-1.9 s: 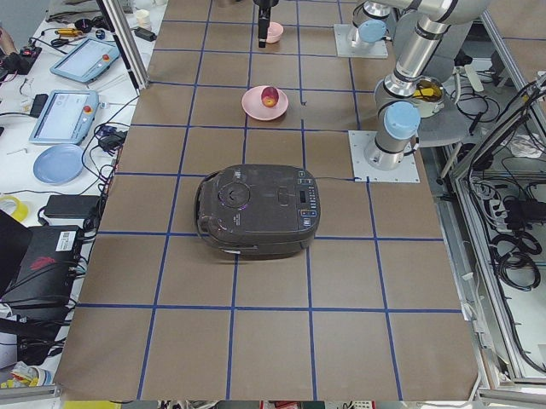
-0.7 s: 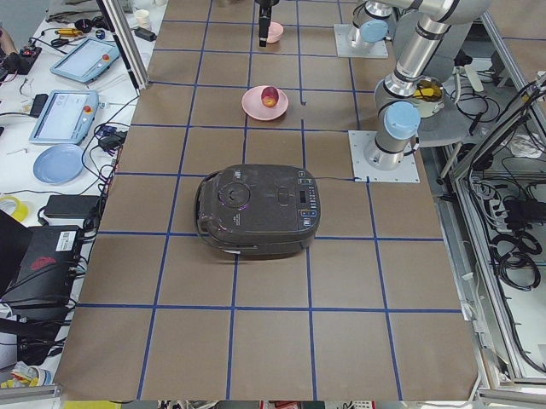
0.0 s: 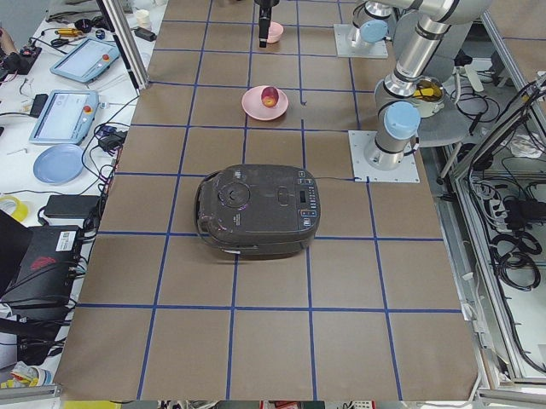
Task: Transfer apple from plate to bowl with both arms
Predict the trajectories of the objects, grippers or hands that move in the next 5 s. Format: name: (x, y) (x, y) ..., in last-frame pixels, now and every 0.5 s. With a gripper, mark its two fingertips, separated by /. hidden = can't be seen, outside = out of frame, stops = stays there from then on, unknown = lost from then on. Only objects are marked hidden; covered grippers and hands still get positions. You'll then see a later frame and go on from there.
left gripper: (263, 47)/(263, 42) (263, 47)/(263, 42) (263, 47)/(263, 42) (263, 47)/(263, 42) (262, 51)/(262, 46) (260, 62)/(260, 55) (259, 73)/(259, 66) (268, 89)/(267, 82) (273, 98)/(270, 90) (270, 100)/(268, 91) (265, 98)/(262, 90)
right gripper: outside outside outside outside outside outside (270, 24)/(270, 19) (270, 28)/(270, 24) (270, 33)/(270, 30) (271, 39)/(271, 35) (271, 43)/(271, 40)

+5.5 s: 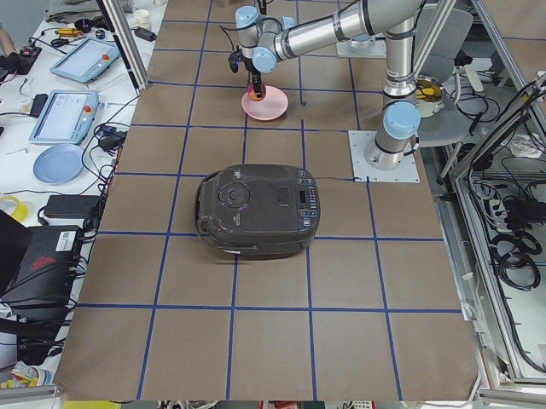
red apple: (257, 92) (255, 88) (254, 84) (257, 74) (260, 65) (266, 63) (271, 62) (272, 63) stops
left gripper: (258, 96)/(257, 88) (258, 93)/(255, 85) (259, 90)/(254, 81) (262, 79)/(258, 71) (266, 69)/(261, 62) (272, 67)/(267, 59) (275, 64)/(271, 57) (269, 62)/(267, 55) (262, 59)/(262, 53) (260, 54)/(261, 49) (259, 48)/(260, 43)
right gripper: (271, 48)/(271, 44) (272, 52)/(272, 49) (272, 56)/(272, 52) (271, 51)/(271, 46) (269, 44)/(269, 39) (267, 32)/(267, 27) (265, 23)/(265, 18) outside outside outside outside

